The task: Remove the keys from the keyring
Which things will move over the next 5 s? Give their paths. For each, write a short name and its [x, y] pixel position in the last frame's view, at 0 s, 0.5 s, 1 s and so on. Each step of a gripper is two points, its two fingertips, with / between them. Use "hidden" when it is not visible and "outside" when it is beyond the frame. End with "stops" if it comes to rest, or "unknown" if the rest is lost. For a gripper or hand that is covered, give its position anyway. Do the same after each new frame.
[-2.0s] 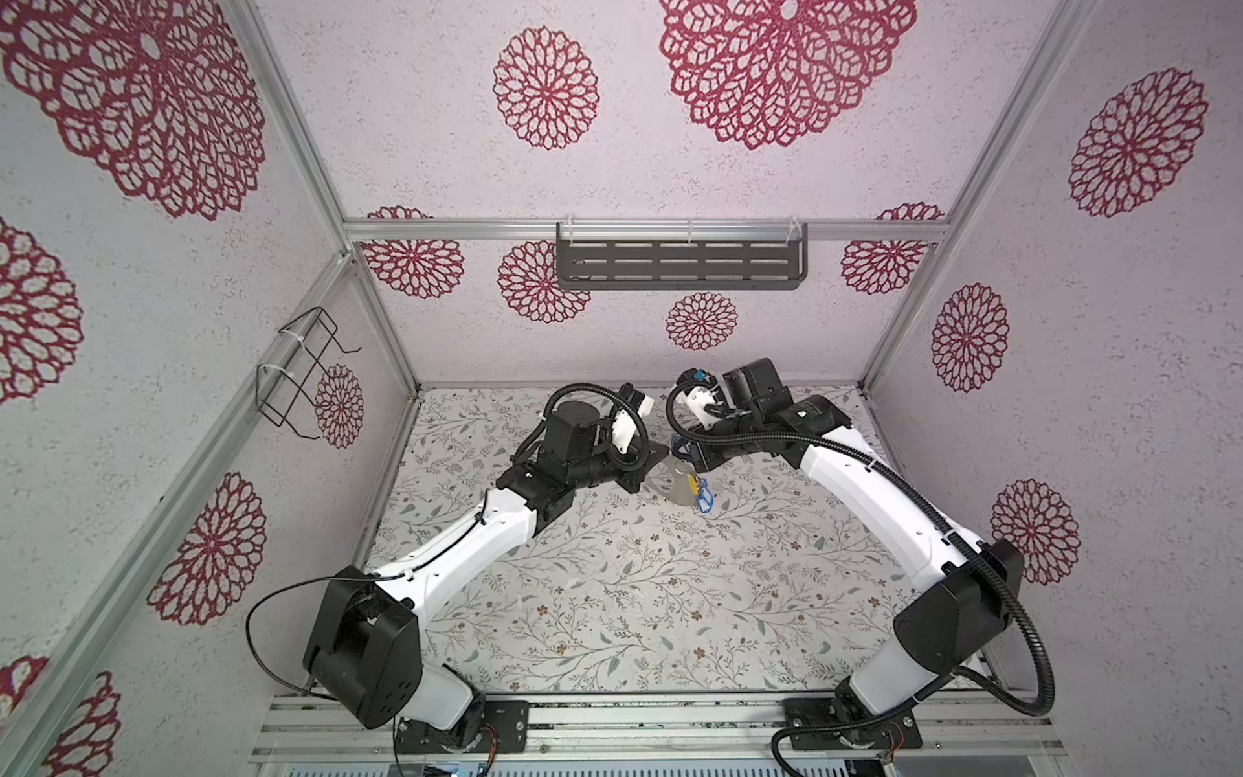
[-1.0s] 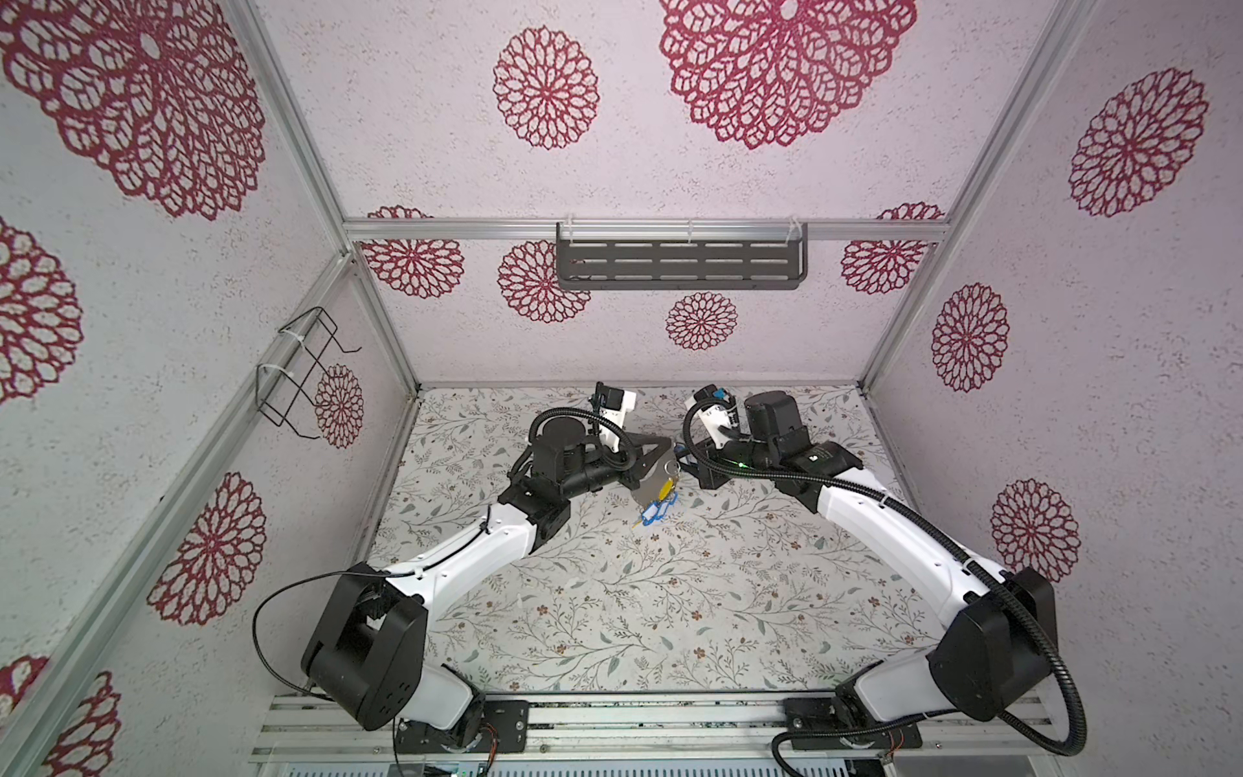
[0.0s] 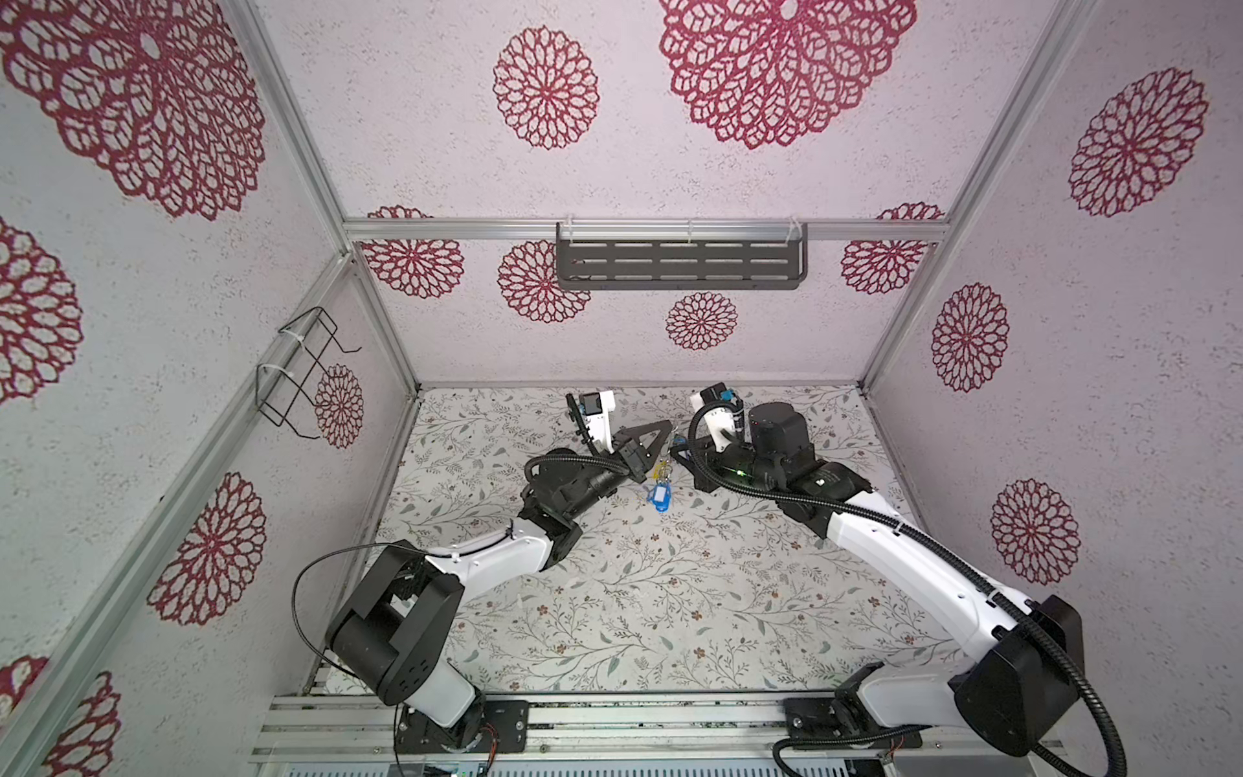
right gripper: [672, 447]/[672, 453] [674, 442]/[674, 447] [667, 441]/[667, 447] [667, 438]/[667, 444] [684, 423]/[682, 429] [691, 410]/[689, 416] [684, 408]/[682, 414] [682, 412]/[680, 418] stops

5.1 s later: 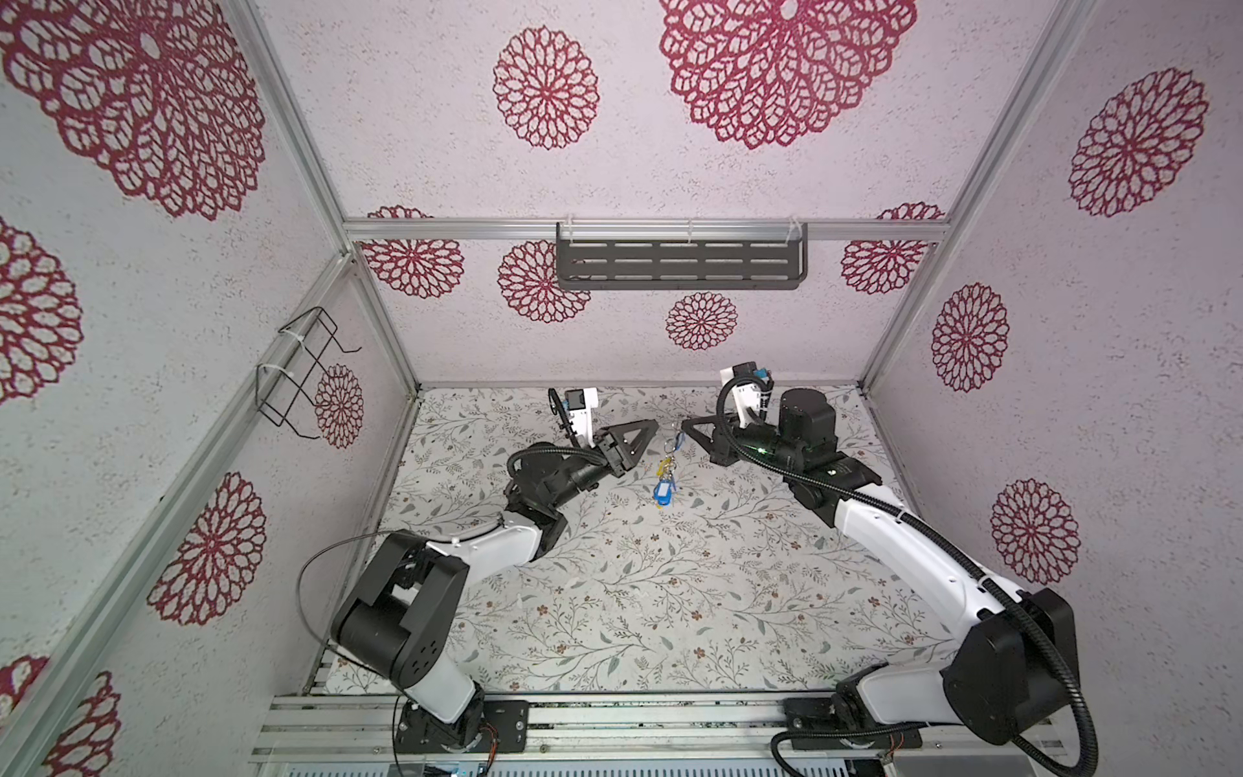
metal keyring holder with blue and yellow tagged keys: [668, 462] [676, 491] [670, 497] [660, 499] [660, 501] [664, 499] [662, 497] [660, 490] [657, 482] [656, 476] [646, 469]
left gripper: [655, 420]/[658, 427] [651, 451]/[656, 460] [660, 451]/[663, 462] [668, 456]/[668, 462] [662, 455]/[664, 464] [666, 456]/[666, 460] [664, 454]/[664, 458] [662, 448]/[662, 452] [659, 440]/[659, 444] [663, 432]/[663, 436] [666, 429]/[666, 433]
right gripper: [682, 420]/[682, 425] [682, 449]/[682, 455] [675, 456]/[675, 461] [670, 458]/[670, 464] [668, 460]/[668, 466] [668, 458]/[668, 464] [669, 452]/[668, 460] [676, 445]/[671, 457] [687, 448]/[678, 461] [675, 443]/[663, 460] [671, 438]/[660, 452]

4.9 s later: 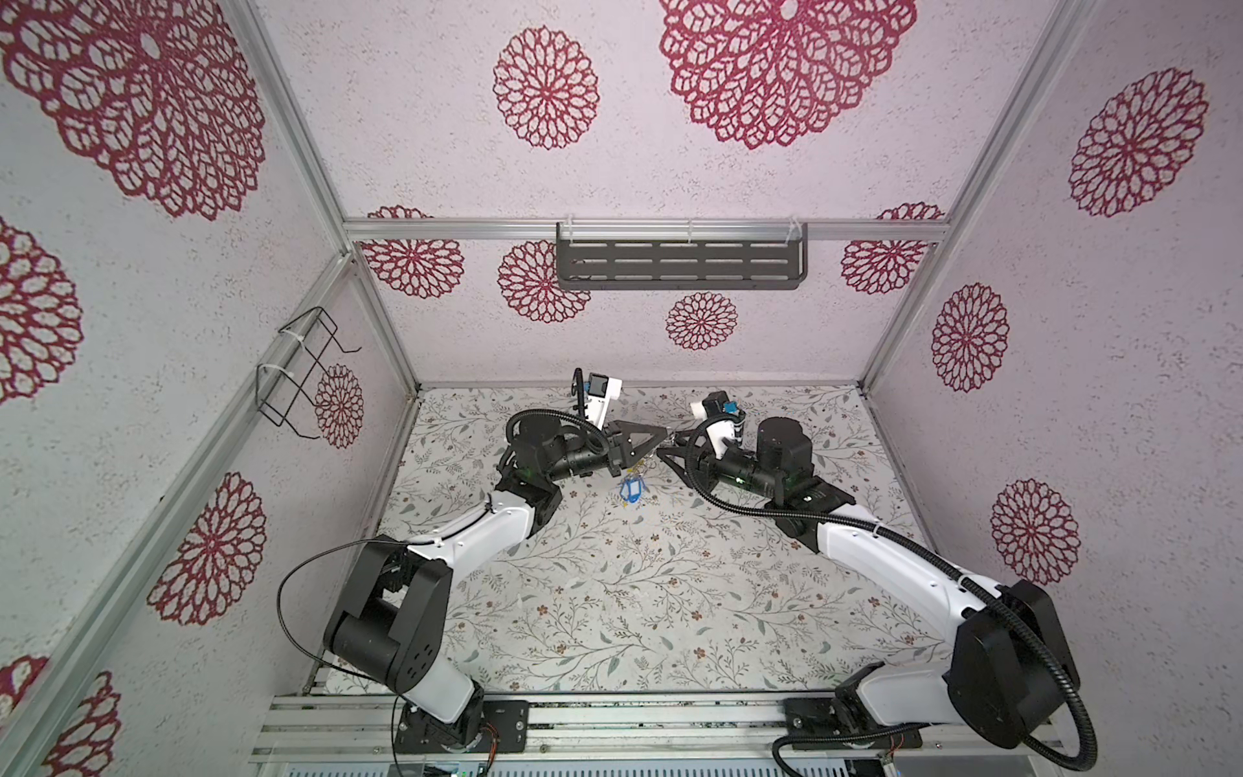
metal keyring holder with blue and yellow tagged keys: [639, 468] [672, 474] [651, 472] [661, 466] [672, 475] [689, 480] [693, 471] [691, 469] [669, 470] [652, 457] [658, 459]
left gripper: [666, 429]/[666, 433] [666, 429]/[666, 433] [680, 423]/[682, 427] [681, 423]/[683, 427] [684, 434]/[686, 438] [689, 439]/[691, 443] [694, 430]/[696, 434] [696, 426]/[696, 430] [669, 425]/[670, 429] [652, 416]/[654, 420] [659, 418]/[660, 422]
right gripper: [670, 437]/[656, 453] [674, 441]/[674, 451] [678, 449]/[674, 456] [679, 452]/[672, 461] [711, 458]/[704, 466] [735, 467]/[732, 476] [742, 497]/[739, 508] [743, 502]/[740, 514] [731, 438]/[729, 450] [717, 395]/[715, 402] [710, 397]/[707, 404]

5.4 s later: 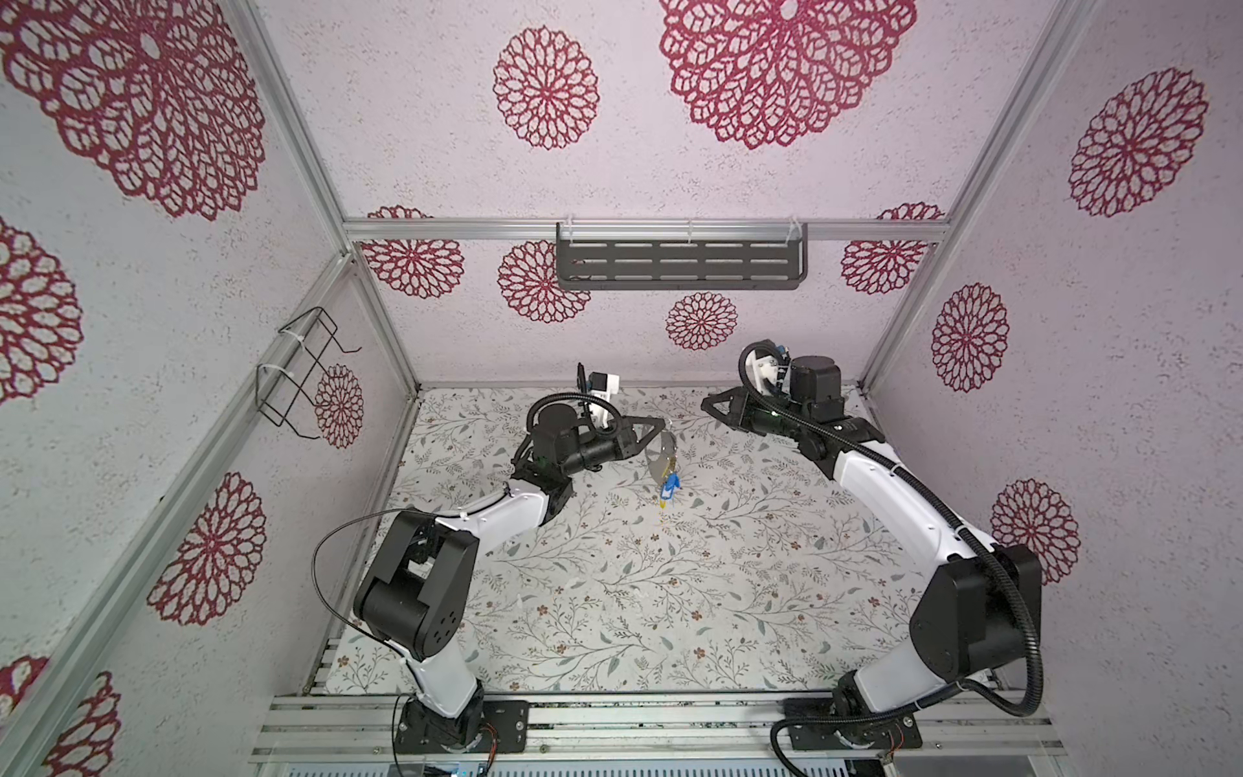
metal keyring holder with blue and yellow tagged keys: [662, 460] [656, 434] [662, 429] [675, 435] [677, 437] [674, 441] [671, 452] [667, 462] [657, 467] [643, 466] [639, 464]
left gripper: [664, 420]/[664, 423] [662, 395]/[664, 399] [673, 394]/[675, 398] [680, 393]/[682, 397] [679, 389]/[681, 393] [668, 393]/[671, 398] [653, 401]/[657, 407] [637, 409]/[643, 416] [639, 421]/[643, 429] stops
right gripper: [705, 398]/[701, 406] [699, 387]/[696, 395] [694, 382]/[692, 389] [688, 387]/[687, 391] [684, 389]/[684, 393] [681, 397]/[681, 401] [676, 411]/[676, 416] [672, 426]/[672, 431] [662, 428]/[662, 434] [652, 425]/[652, 431] [648, 423]/[648, 429]

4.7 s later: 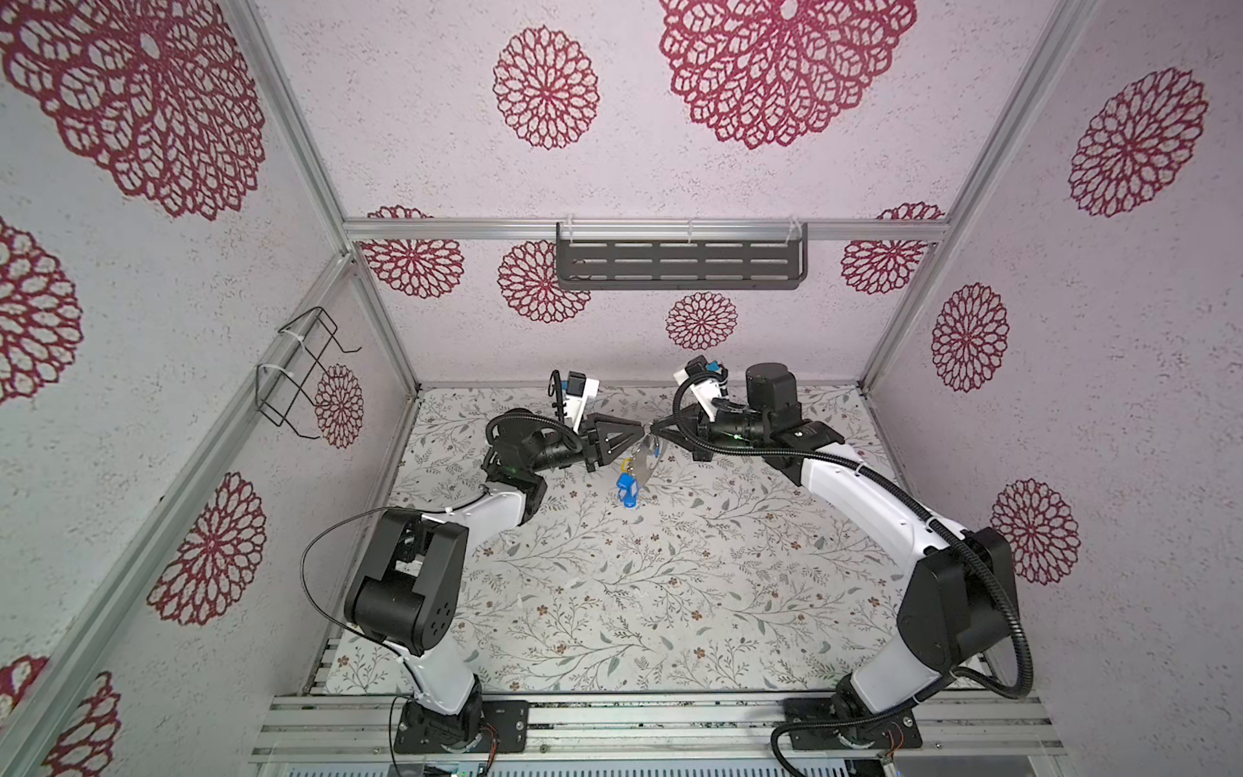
metal keyring holder with blue and yellow tagged keys: [639, 464] [639, 463] [639, 462] [642, 464] [642, 454] [638, 451] [635, 448] [635, 442] [633, 437] [632, 434] [644, 436]
left gripper: [643, 425]/[645, 433] [644, 421]/[645, 428] [645, 418]/[645, 423] [645, 418]/[645, 422] [643, 413]/[645, 419] [642, 408]/[643, 413] [641, 402]/[642, 406] [643, 394]/[645, 398] stops
right gripper: [651, 425]/[651, 431] [648, 422]/[648, 428] [647, 420]/[647, 425] [650, 411]/[647, 427] [667, 424]/[657, 438] [658, 416]/[649, 428] [651, 410]/[643, 420] [651, 411]/[645, 421] [649, 413]/[645, 422] [649, 413]/[645, 420] [671, 397]/[667, 403]

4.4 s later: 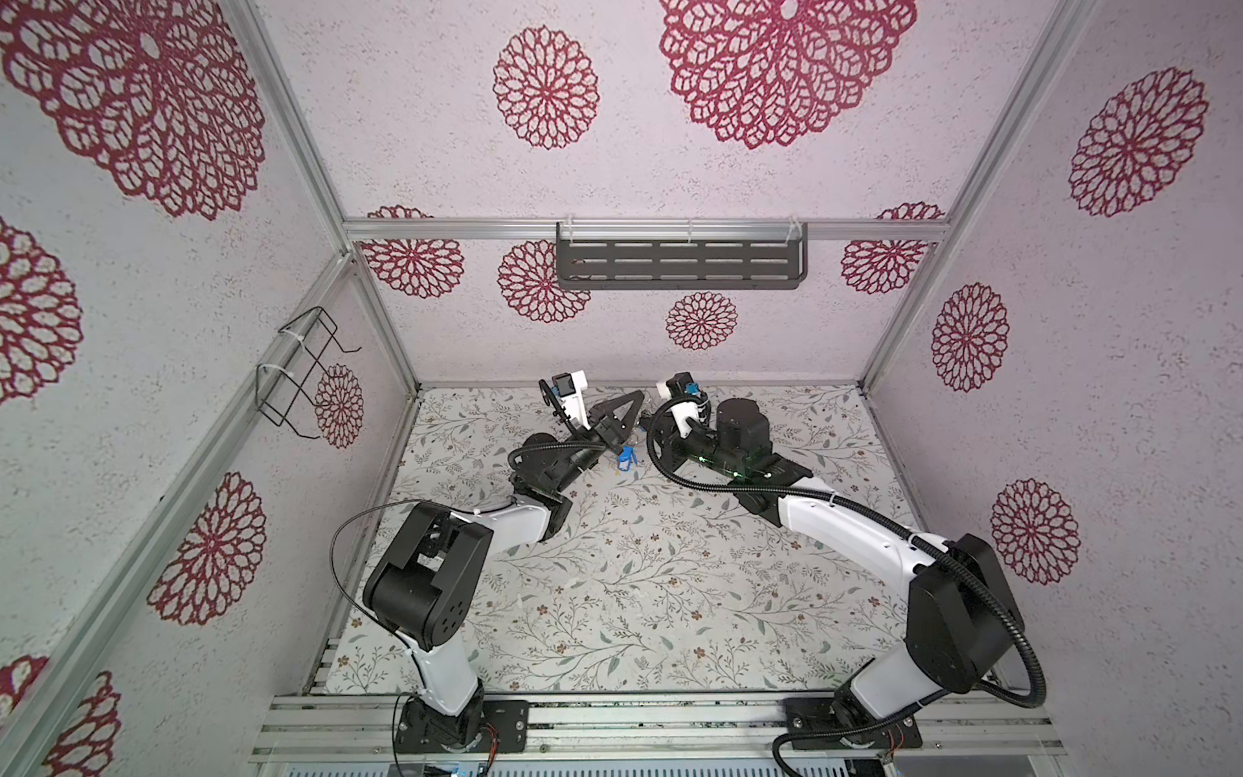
metal keyring holder with blue and yellow tagged keys: [629, 433] [642, 436] [654, 438] [658, 440] [659, 440] [659, 441] [660, 441] [657, 465] [658, 484] [658, 485] [645, 480]
left gripper: [641, 392]/[643, 396] [647, 395]/[649, 399] [653, 398]/[655, 402] [656, 398]/[658, 401] [659, 397]/[660, 401] [660, 396]/[662, 400] [658, 396]/[660, 400] [640, 415]/[644, 422] [625, 429]/[633, 441] [639, 433]/[644, 445] [645, 435]/[649, 447]
right gripper: [645, 416]/[641, 423] [667, 400]/[663, 407] [689, 384]/[685, 390] [684, 386]/[681, 392] [673, 393]/[671, 399] [664, 398]/[662, 404] [664, 400]/[662, 406] [664, 428]/[663, 434] [660, 451]/[660, 456] [655, 449]/[655, 455] [653, 444]/[653, 450]

